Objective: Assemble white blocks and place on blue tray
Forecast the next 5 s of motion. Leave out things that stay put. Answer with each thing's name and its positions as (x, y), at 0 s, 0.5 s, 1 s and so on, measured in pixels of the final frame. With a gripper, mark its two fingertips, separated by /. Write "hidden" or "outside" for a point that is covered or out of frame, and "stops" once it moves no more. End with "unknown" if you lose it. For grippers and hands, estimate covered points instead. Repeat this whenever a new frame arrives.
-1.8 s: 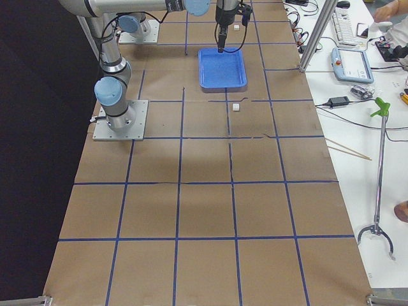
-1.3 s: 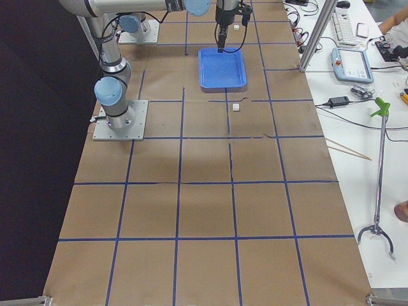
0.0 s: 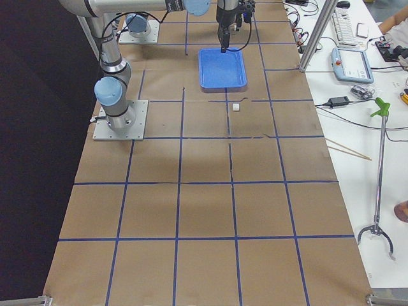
small white block: (237, 27) hidden hidden hidden hidden hidden hidden hidden (217, 67) (217, 67) hidden
robot's left gripper: (234, 23)/(236, 31) (235, 27)/(236, 32) (236, 26)/(236, 29) (234, 31)/(232, 34) (230, 42)/(225, 44) (227, 55)/(222, 55) (220, 65)/(214, 64) (219, 68)/(212, 68) (224, 61)/(211, 61) (219, 24)/(205, 25) outside
robot's right gripper: (221, 39)/(223, 52) (222, 43)/(227, 57) (222, 52)/(234, 64) (226, 68)/(245, 74) (235, 82)/(254, 83) (236, 92)/(254, 91) (231, 98)/(247, 98) (228, 103)/(244, 103) (226, 106)/(242, 106) (229, 106)/(242, 106) (235, 106)/(241, 106)

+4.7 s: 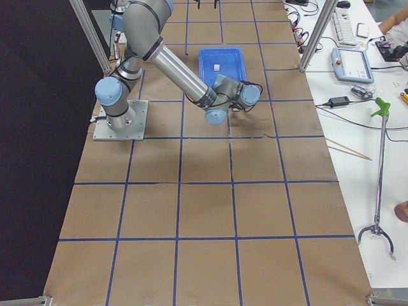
small white block: (236, 107) (236, 98) (237, 89) (233, 77) (226, 71) (219, 68) stops
robot's left gripper: (214, 11)/(200, 11) outside outside outside stops
robot's right gripper: (230, 106)/(241, 106) (236, 106)/(242, 105) (241, 97)/(248, 97) (230, 76)/(236, 77) (222, 66)/(228, 67) (218, 66)/(223, 66) (214, 70)/(220, 70) stops

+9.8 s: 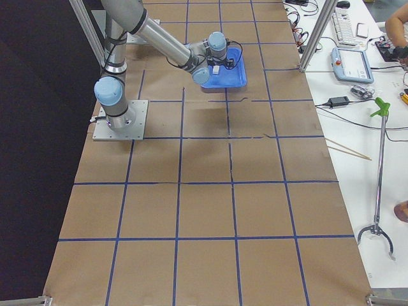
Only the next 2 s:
robot's right gripper: (213, 67)/(228, 68) (218, 58)/(233, 64) (225, 52)/(237, 63) (223, 41)/(225, 54) (220, 37)/(219, 49)

